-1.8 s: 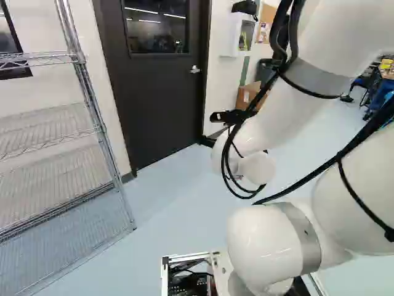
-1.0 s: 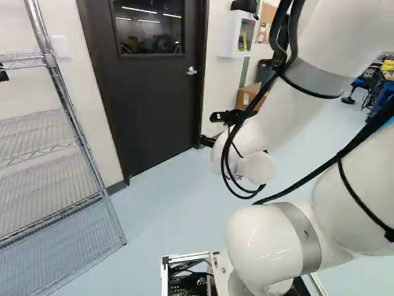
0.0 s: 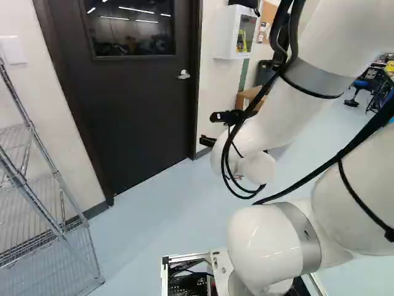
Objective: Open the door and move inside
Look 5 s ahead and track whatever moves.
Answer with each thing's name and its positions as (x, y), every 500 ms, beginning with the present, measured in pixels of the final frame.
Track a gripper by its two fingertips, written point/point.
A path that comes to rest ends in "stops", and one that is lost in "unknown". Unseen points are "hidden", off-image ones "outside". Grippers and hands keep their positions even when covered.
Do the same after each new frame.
dark door with window: (130, 82) (121, 86) (121, 88) (138, 89) (146, 91) (144, 95) stops
robot's right gripper: (204, 134)/(230, 133) (204, 134)/(230, 133) (204, 134)/(230, 133) (204, 134)/(230, 133) (204, 134)/(230, 133) (204, 134)/(230, 133) (204, 133)/(230, 132) (202, 123)/(228, 122) (200, 112)/(225, 111) (197, 102)/(222, 101) (195, 92)/(219, 92)

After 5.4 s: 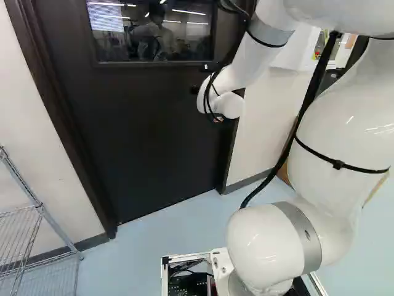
robot's right gripper: (194, 85)/(218, 85) (191, 80)/(214, 80) (190, 86)/(213, 86) (189, 93)/(211, 92) (189, 99)/(210, 98) (189, 105)/(210, 104) (191, 105)/(212, 104) (195, 101)/(218, 101) (197, 96)/(221, 95) (198, 87)/(222, 87) (197, 82)/(220, 82)

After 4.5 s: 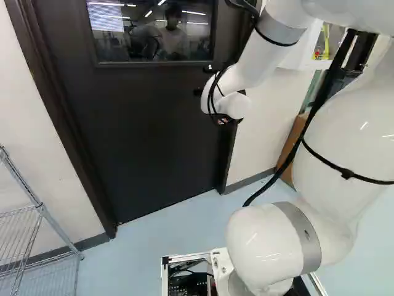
robot's right gripper: (198, 87)/(222, 87) (197, 82)/(220, 82) (197, 85)/(219, 85) (197, 92)/(219, 92) (197, 99)/(218, 98) (196, 105)/(218, 104) (196, 108)/(217, 108) (197, 107)/(219, 106) (198, 101)/(221, 101) (198, 95)/(221, 95) (198, 88)/(222, 88)

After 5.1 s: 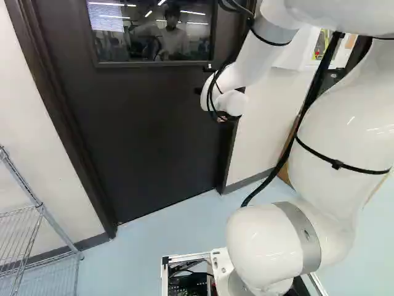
dark door with window: (143, 96) (143, 96) (143, 96) (143, 96) (142, 95) (142, 95) (141, 94) (140, 93) (137, 92) (136, 91) (134, 90)
robot's right gripper: (198, 86)/(222, 86) (198, 82)/(221, 82) (199, 88)/(221, 88) (199, 94)/(221, 94) (198, 100)/(220, 100) (198, 103)/(220, 103) (198, 101)/(218, 101) (195, 98)/(214, 99) (189, 97)/(208, 97) (178, 102)/(197, 99) (169, 102)/(187, 97)

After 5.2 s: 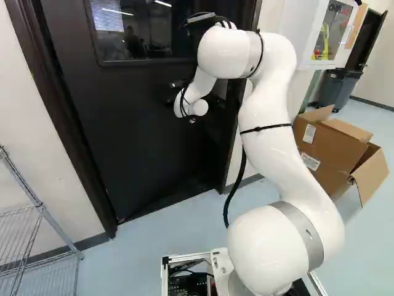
robot's right gripper: (167, 101)/(185, 97) (165, 101)/(183, 97) (168, 103)/(187, 99) (172, 106)/(192, 101) (177, 109)/(198, 104) (183, 111)/(204, 107) (187, 115)/(209, 110) (192, 117)/(215, 113) stops

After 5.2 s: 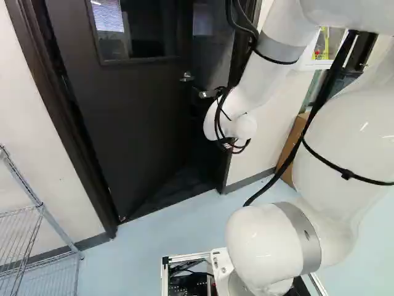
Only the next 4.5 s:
dark door with window: (127, 86) (129, 87) (135, 88) (139, 91) (142, 94) (145, 98) (149, 103) (150, 104) (150, 104) (146, 102)
robot's right gripper: (193, 118)/(216, 113) (193, 118)/(216, 113) (193, 118)/(216, 113) (193, 118)/(216, 113) (193, 118)/(216, 113) (193, 118)/(216, 113) (193, 118)/(216, 113) (192, 116)/(215, 112) (187, 113)/(210, 110) (178, 112)/(200, 109)

